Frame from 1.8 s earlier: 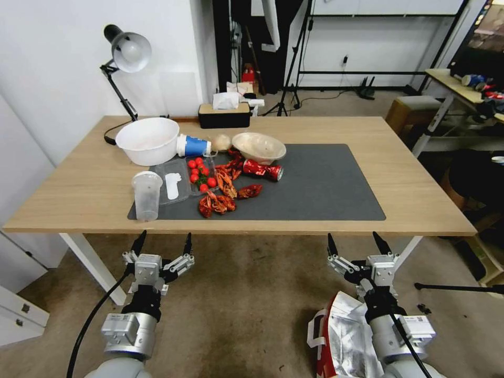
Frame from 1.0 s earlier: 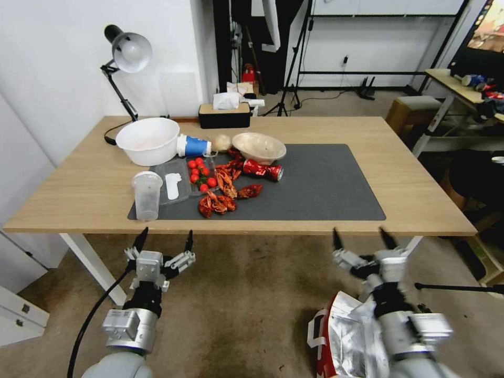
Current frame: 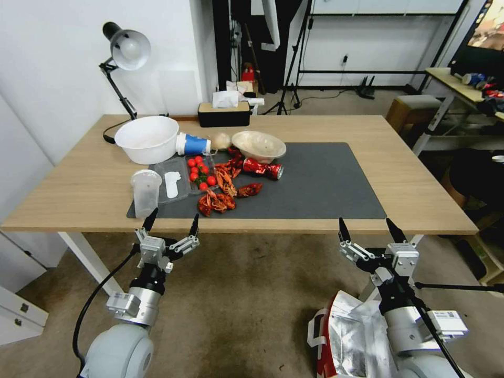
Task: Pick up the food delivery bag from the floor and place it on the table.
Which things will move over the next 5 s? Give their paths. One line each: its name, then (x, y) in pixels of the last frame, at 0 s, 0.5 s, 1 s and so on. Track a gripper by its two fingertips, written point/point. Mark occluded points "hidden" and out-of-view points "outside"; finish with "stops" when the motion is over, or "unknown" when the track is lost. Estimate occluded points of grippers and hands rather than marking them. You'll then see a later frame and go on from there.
red and white delivery bag: (353, 344) (355, 342) (357, 339) (359, 338) (361, 336) (363, 334) (365, 333) (368, 331) (370, 330) (372, 328) (375, 327)

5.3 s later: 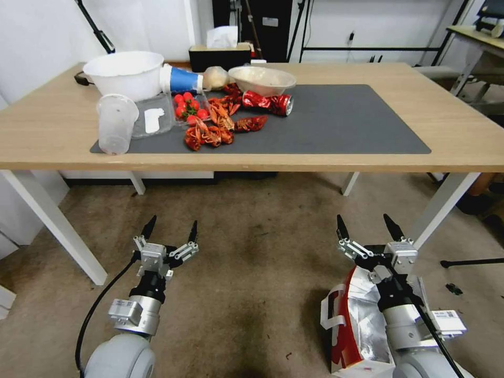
red and white delivery bag: (376, 326) (380, 325) (383, 323) (386, 322) (391, 321) (396, 319) (400, 318) stops
robot's left gripper: (157, 216)/(197, 221) (158, 216)/(198, 221) (159, 216)/(199, 222) (159, 216)/(199, 221) (160, 217)/(199, 222) (160, 218)/(200, 223) (161, 217)/(200, 223) (157, 213)/(197, 218) (151, 216)/(192, 219) (151, 222)/(190, 225) (146, 223)/(185, 225)
robot's right gripper: (385, 216)/(340, 216) (387, 215)/(342, 215) (389, 214)/(343, 214) (393, 214)/(347, 213) (399, 212)/(352, 210) (402, 212)/(355, 209) (402, 213)/(355, 210) (406, 213)/(360, 210) (460, 217)/(407, 213) outside/(452, 222) outside/(456, 230)

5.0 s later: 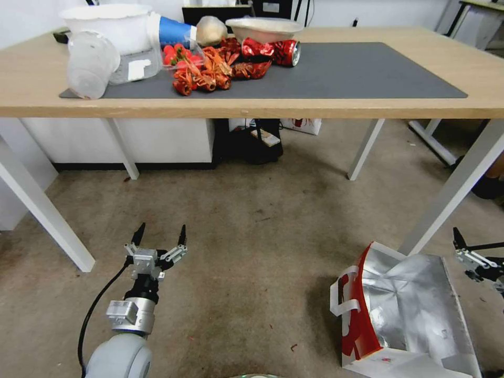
red and white delivery bag: (400, 318) (400, 318) (400, 318) (400, 318) (400, 318) (399, 318) (398, 316) (398, 315) (396, 313) (390, 310) (384, 306)
robot's left gripper: (146, 223)/(185, 225) (143, 225)/(182, 226) (141, 225)/(180, 225) (138, 226)/(178, 225) (137, 227)/(177, 225) (136, 226)/(176, 225) (135, 225)/(175, 224) (135, 226)/(175, 225) stops
robot's right gripper: outside/(456, 230) outside/(454, 239) (485, 253)/(438, 251) (469, 261)/(426, 258) (454, 262)/(418, 260) (436, 264)/(422, 264) (431, 265)/(430, 265) (430, 264)/(430, 264) (428, 257)/(428, 257) (422, 246)/(421, 246) (411, 239)/(411, 239)

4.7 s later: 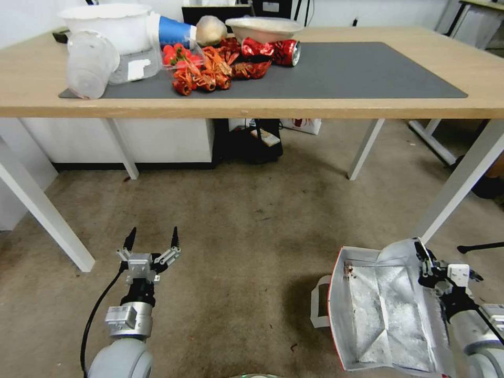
red and white delivery bag: (388, 309) (381, 304) (375, 298) (369, 292) (361, 287) (353, 287) (349, 293) (345, 292) (340, 290) (338, 292) (337, 297)
robot's left gripper: (137, 228)/(176, 227) (137, 228)/(177, 228) (136, 230)/(175, 229) (138, 229)/(177, 228) (137, 228)/(177, 227) (136, 227)/(175, 226) (135, 225)/(174, 224) (136, 224)/(176, 223) (142, 220)/(181, 221) stops
robot's right gripper: (418, 244)/(418, 244) (410, 235)/(409, 235) (400, 218)/(400, 218) (393, 200)/(393, 200) (386, 181)/(386, 181) (376, 183)/(376, 183) (363, 188)/(363, 188) (348, 186)/(348, 186) (351, 179)/(351, 179) (350, 182)/(350, 182) (351, 184)/(350, 184)

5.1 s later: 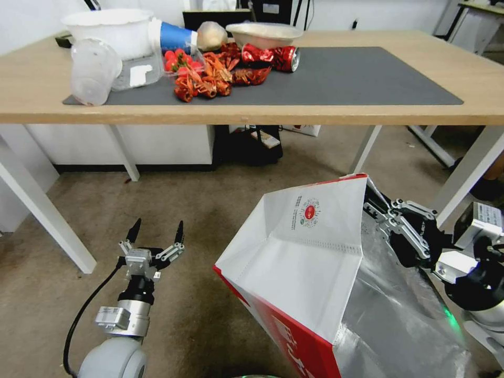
red and white delivery bag: (337, 298) (336, 303) (336, 304) (335, 306) (335, 307) (335, 308) (334, 310) stops
robot's right gripper: (351, 184)/(350, 184) (350, 188)/(350, 188) (350, 189)/(350, 189) (350, 190)/(350, 190) (348, 190)/(348, 190) (348, 192)/(347, 192) (347, 194)/(347, 194) (350, 194)/(350, 194) (350, 196)/(350, 196) stops

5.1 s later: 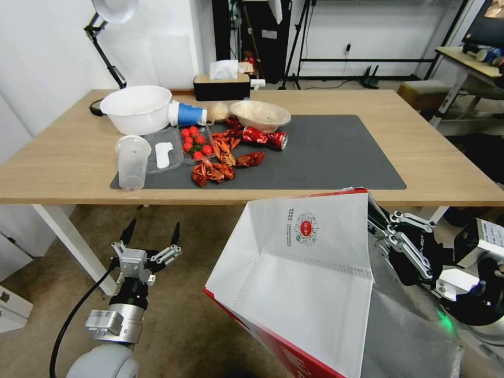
red and white delivery bag: (333, 313) (333, 314) (334, 316) (334, 316) (334, 316) (335, 311) (344, 268) (353, 225) (364, 194) (375, 165) (384, 142)
robot's left gripper: (137, 220)/(179, 223) (138, 220)/(180, 223) (138, 220)/(181, 223) (139, 220)/(181, 223) (139, 218)/(182, 222) (139, 218)/(182, 222) (140, 219)/(183, 223) (141, 222)/(185, 226) (145, 224)/(188, 228) stops
robot's right gripper: (348, 198)/(348, 198) (347, 198)/(347, 198) (347, 200)/(347, 200) (346, 200)/(346, 200) (346, 200)/(346, 201) (351, 193)/(351, 193) (376, 156)/(376, 156) (418, 79)/(418, 79) (452, 19)/(452, 19) outside (493, 9)/(493, 9)

